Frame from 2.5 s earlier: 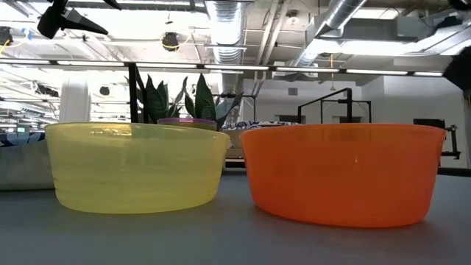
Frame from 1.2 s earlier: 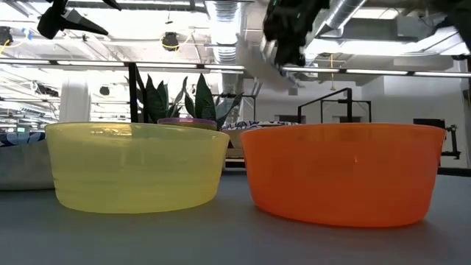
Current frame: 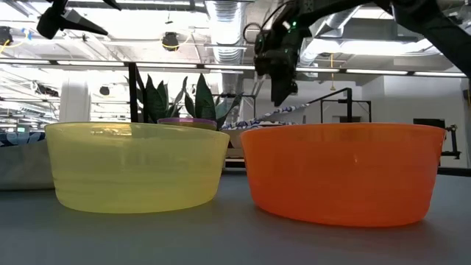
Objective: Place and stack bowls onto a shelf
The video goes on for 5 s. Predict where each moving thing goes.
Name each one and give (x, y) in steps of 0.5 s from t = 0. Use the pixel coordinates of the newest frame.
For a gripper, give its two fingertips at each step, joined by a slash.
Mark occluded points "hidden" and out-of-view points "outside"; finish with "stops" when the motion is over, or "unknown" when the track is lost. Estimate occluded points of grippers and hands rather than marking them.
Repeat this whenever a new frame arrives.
yellow plastic bowl: (137, 167) (137, 167) (137, 167) (137, 167) (137, 167) (137, 167) (137, 167) (137, 167) (138, 167) (147, 168) (158, 169)
orange plastic bowl: (343, 174) (343, 174) (343, 174) (343, 174) (343, 174) (343, 174) (343, 174) (343, 174) (343, 174) (353, 175) (372, 176)
blue-patterned paper bowl: (266, 122) (266, 122) (263, 123) (261, 124) (260, 125) (258, 129) stops
blue-patterned paper bowl: (26, 160) (26, 160) (26, 160) (26, 160) (26, 160) (26, 160) (26, 160) (26, 160) (27, 160) (34, 157) (93, 63)
robot's left gripper: (110, 33)/(122, 11) (111, 34)/(122, 10) (111, 34)/(122, 10) (111, 34)/(122, 10) (111, 34)/(122, 10) (111, 34)/(123, 10) (73, 87)/(91, 64) (42, 140)/(50, 128) (36, 152)/(44, 145) (27, 147)/(27, 147) (57, 19)/(57, 19)
robot's right gripper: (272, 102)/(275, 107) (288, 85)/(291, 87) (309, 111)/(309, 111) (303, 112)/(303, 112) (303, 94)/(303, 94) (306, 111)/(306, 111) (306, 81)/(306, 81) (306, 78)/(306, 78) (306, 78)/(306, 78) (306, 78)/(306, 78) (302, 73)/(302, 73)

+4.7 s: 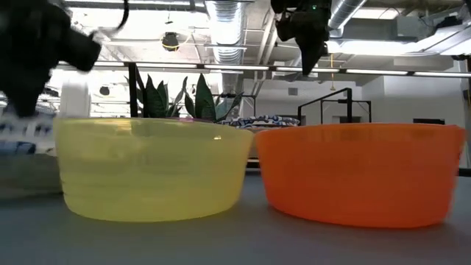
orange plastic bowl: (359, 175) (380, 176) stops
blue-patterned paper bowl: (38, 155) (129, 1) (167, 4) (206, 6) (232, 7) (247, 27) (261, 79) (258, 92) (255, 105) (252, 115) (248, 123)
black-framed wooden shelf: (240, 134) (240, 134) (240, 134) (240, 134) (240, 134) (240, 134) (239, 134) (232, 133) (225, 133) stops
robot's left gripper: (36, 110)/(36, 110) outside outside outside outside outside (170, 1)/outside (168, 3)/outside stops
robot's right gripper: (305, 76)/(305, 77) (296, 56)/(296, 57) outside outside outside (265, 13)/(265, 13) (276, 75)/(276, 75) (276, 98)/(276, 98) (271, 106)/(273, 108) (263, 89)/(268, 98) (275, 69)/(279, 79)

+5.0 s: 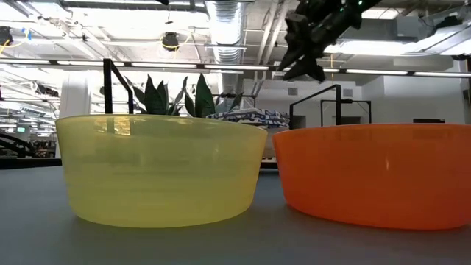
orange plastic bowl: (380, 176) (380, 176) (380, 176) (380, 176) (380, 176) (380, 176) (381, 174) (383, 165) (236, 36) (180, 69) (173, 102)
robot's left gripper: (168, 6)/outside (166, 11)/outside (164, 13)/(178, 2) (164, 14)/(177, 2) (153, 6)/outside outside outside outside outside outside outside
robot's right gripper: (275, 69)/(279, 79) (275, 93)/(275, 93) (275, 115)/(276, 116) (287, 73)/(287, 75) (311, 79)/(305, 91) (304, 82)/(298, 95) (344, 159)/(334, 163) (351, 168)/(351, 168) (246, 55)/(246, 55) (191, 74)/(191, 74) (182, 105)/(183, 105)

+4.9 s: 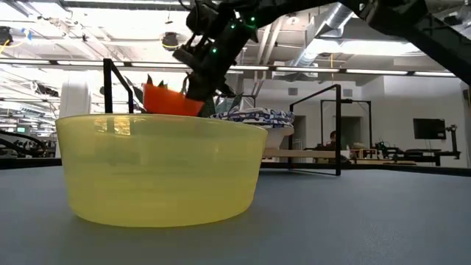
yellow plastic bowl: (161, 170) (161, 170) (161, 170) (161, 170) (161, 170) (156, 168) (170, 105) (180, 71) (175, 88) (167, 111) (165, 119)
orange plastic bowl: (173, 102) (175, 103) (168, 120) (166, 124) stops
robot's right gripper: (184, 107)/(184, 107) (181, 104)/(183, 105) (179, 97)/(188, 103) (192, 54)/(202, 65) (190, 124)/(204, 130) (196, 186)/(210, 184) (193, 110)/(193, 110) (195, 80)/(195, 80) (185, 101)/(185, 101) (181, 97)/(183, 99) (181, 79)/(189, 88)

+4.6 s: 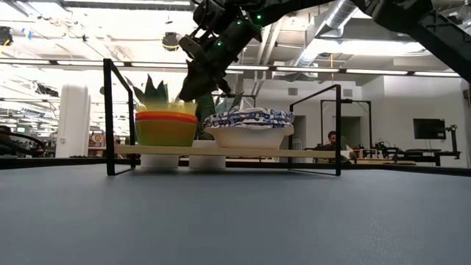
robot's left gripper: outside outside outside outside outside outside (94, 23)/outside (94, 49)/(74, 13) outside outside outside
robot's right gripper: (180, 96)/(184, 99) (187, 42)/(194, 55) outside outside outside (384, 13)/(376, 32) (372, 52)/(367, 69) (371, 61)/(366, 75) stops

